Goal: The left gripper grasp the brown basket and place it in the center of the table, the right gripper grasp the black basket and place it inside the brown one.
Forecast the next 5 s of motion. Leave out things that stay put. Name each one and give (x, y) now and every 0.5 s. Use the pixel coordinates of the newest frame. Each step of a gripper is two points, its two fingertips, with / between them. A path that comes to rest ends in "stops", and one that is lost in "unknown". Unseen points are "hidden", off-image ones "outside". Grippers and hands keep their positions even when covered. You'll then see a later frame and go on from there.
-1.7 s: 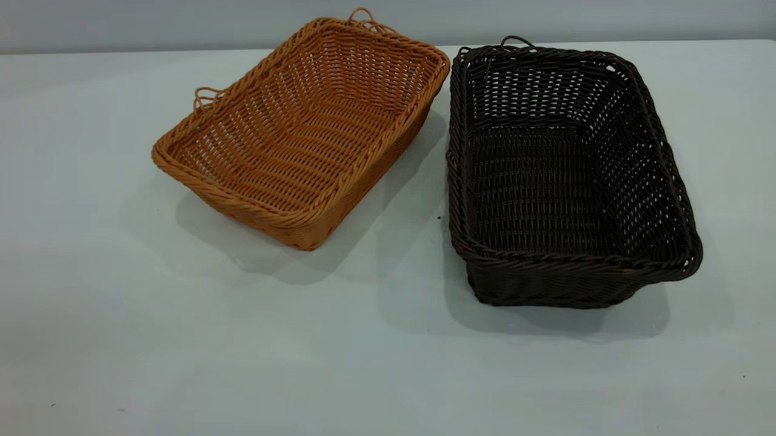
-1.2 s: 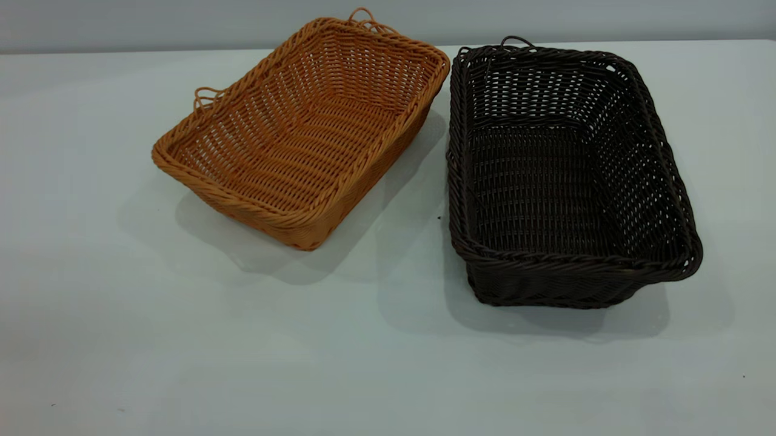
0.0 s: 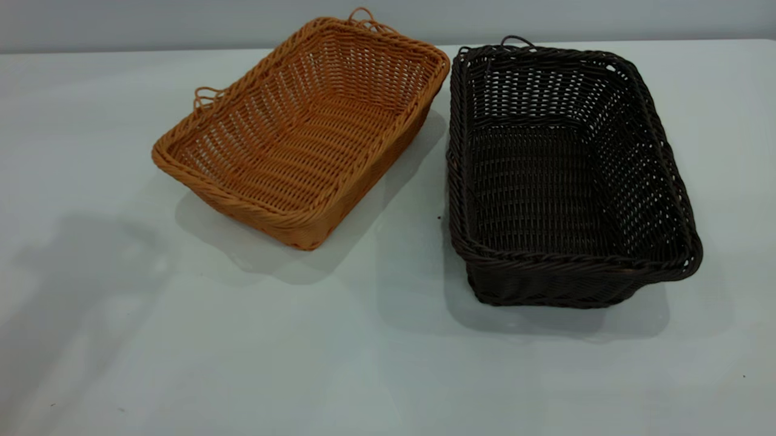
brown wicker basket: (303, 134) (303, 134) (303, 134) (303, 80) (301, 37) (292, 22) (273, 31) (283, 89) (364, 198) (377, 216) (377, 216)
black wicker basket: (566, 177) (566, 177) (566, 177) (566, 177) (565, 176) (551, 169) (508, 140) (640, 63) (673, 32) (660, 15) (481, 68)
robot's left gripper: outside (180, 30)/(222, 40) (230, 95)/(265, 106) (261, 95)/(267, 96) outside outside outside (253, 24)/(256, 28) (386, 143)/(386, 150) (376, 106)/(388, 135) outside
robot's right gripper: outside outside outside (694, 155)/(758, 220) (553, 212)/(595, 277) (546, 234)/(583, 287) (584, 214)/(589, 221) (759, 92)/(763, 98) outside outside (627, 91)/(633, 95)

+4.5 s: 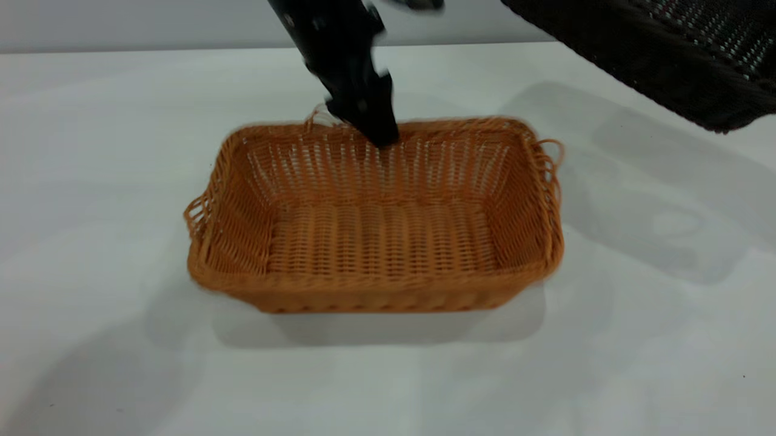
black wicker basket: (667, 13) (488, 66) (394, 116) (390, 156) (386, 184) stops
robot's left gripper: (381, 113)/(392, 141) outside outside outside outside outside outside outside outside outside outside
robot's right gripper: outside (635, 89)/(641, 93) (554, 115)/(561, 118) (537, 174)/(544, 176) (517, 174)/(557, 186) outside outside outside outside outside outside

